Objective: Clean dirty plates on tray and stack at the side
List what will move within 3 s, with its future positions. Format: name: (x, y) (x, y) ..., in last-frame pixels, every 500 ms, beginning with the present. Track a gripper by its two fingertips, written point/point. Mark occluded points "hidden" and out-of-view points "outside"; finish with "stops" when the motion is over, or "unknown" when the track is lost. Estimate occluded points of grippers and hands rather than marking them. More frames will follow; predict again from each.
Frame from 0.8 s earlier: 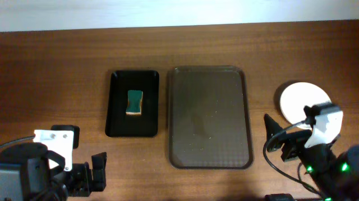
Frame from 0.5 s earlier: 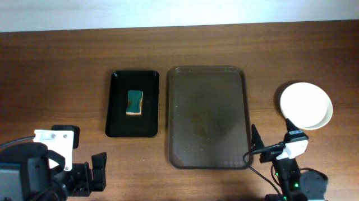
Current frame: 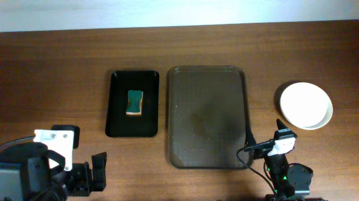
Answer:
robot's left gripper: (64, 155)/(105, 155) (57, 154)/(100, 153) (55, 118)/(95, 113) (84, 127)/(117, 126) (87, 129)/(118, 127) stops

